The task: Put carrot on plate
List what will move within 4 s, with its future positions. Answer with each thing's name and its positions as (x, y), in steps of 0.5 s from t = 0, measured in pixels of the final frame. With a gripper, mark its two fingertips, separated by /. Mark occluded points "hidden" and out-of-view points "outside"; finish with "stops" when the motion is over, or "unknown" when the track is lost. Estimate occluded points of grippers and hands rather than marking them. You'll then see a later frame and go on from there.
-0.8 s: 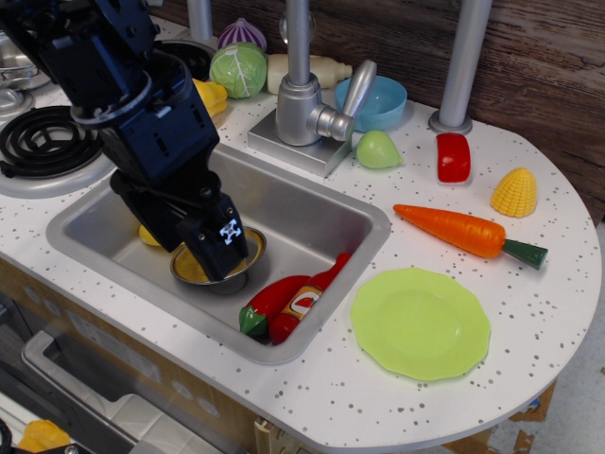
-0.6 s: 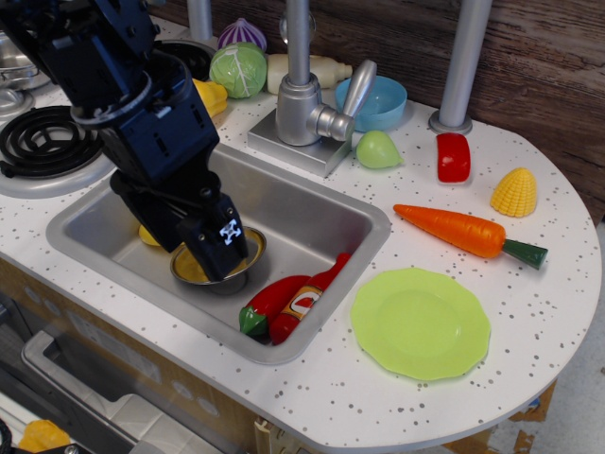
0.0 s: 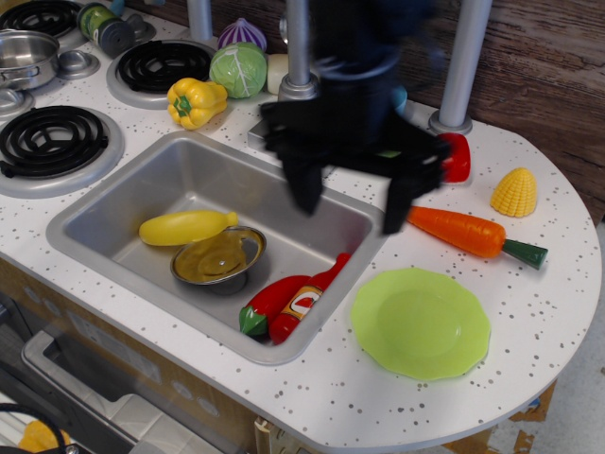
orange toy carrot: (471, 234) (471, 234) (471, 234) (471, 234) (473, 233) (475, 232) (461, 212) (445, 227) (441, 283)
black robot gripper: (308, 212)/(391, 232) (393, 186)/(469, 177) (429, 204)/(491, 183) (444, 227)/(497, 204) (449, 237)/(494, 215) (453, 245)/(490, 224) (437, 226)/(475, 206) (419, 240)/(459, 220) (415, 298)/(456, 275)

